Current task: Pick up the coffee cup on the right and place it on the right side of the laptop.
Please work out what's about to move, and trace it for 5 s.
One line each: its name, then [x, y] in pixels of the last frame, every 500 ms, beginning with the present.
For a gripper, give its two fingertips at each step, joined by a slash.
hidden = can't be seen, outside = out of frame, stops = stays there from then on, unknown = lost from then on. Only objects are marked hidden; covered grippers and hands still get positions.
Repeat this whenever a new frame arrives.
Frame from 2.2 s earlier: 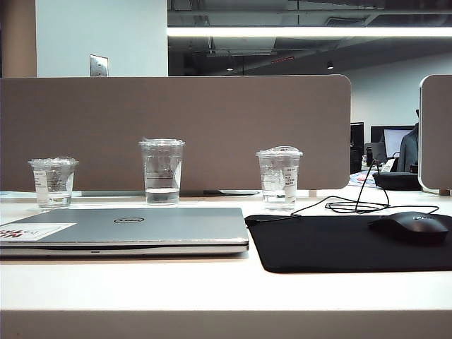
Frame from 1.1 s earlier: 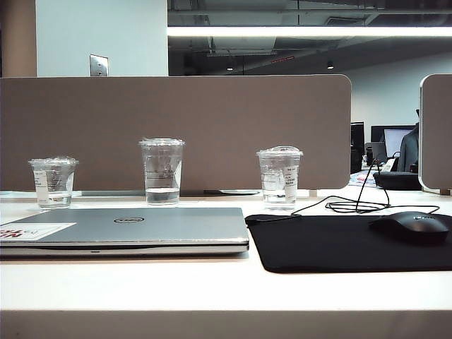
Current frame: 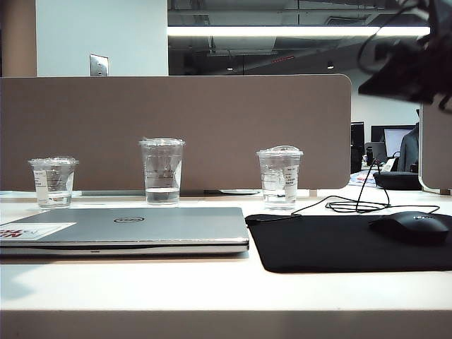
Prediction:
clear plastic coffee cup: [280, 178] [280, 178] [280, 178] [280, 178] [280, 178] [274, 177] [270, 177] [267, 177] [266, 178] [264, 162] [267, 127]
robot's right gripper: [366, 89]/[366, 89] [309, 137]/[345, 146] [289, 154]/[320, 160] [278, 174]/[306, 179] [272, 176]/[300, 180] [261, 180]/[288, 183] [256, 181]/[283, 182] [252, 178]/[279, 179] [256, 178]/[275, 179] [257, 176]/[273, 177] [255, 124]/[271, 128]

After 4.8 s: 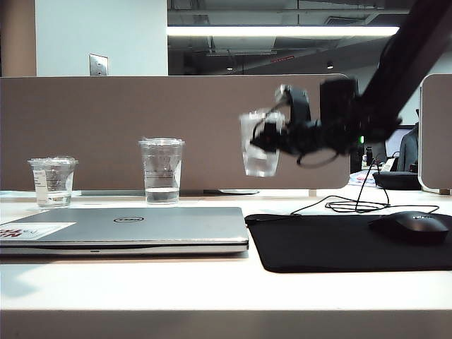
clear plastic coffee cup: [261, 143] [273, 109] [282, 76] [291, 73] [311, 112] [311, 152] [315, 174] [314, 182] [313, 183] [311, 186] [311, 186]
robot's right gripper: [253, 141]/[269, 144] [264, 109]/[280, 113] [274, 75]/[290, 80] [283, 73]/[299, 79] [299, 108]/[318, 117] [303, 152]/[324, 157] [304, 173]/[326, 177] [303, 183]/[324, 186] [300, 184]/[323, 188] [292, 179]/[327, 186] [308, 163]/[345, 170]

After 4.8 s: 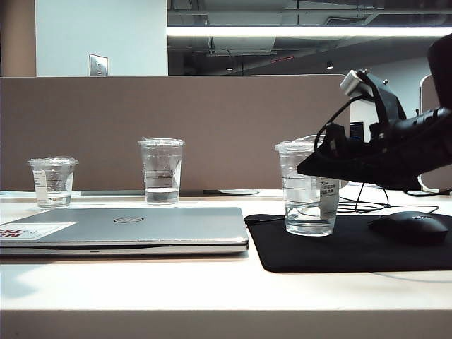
robot's right gripper: [303, 170]/[339, 176] [328, 125]/[368, 136] [408, 41]/[409, 41] outside outside outside outside stops

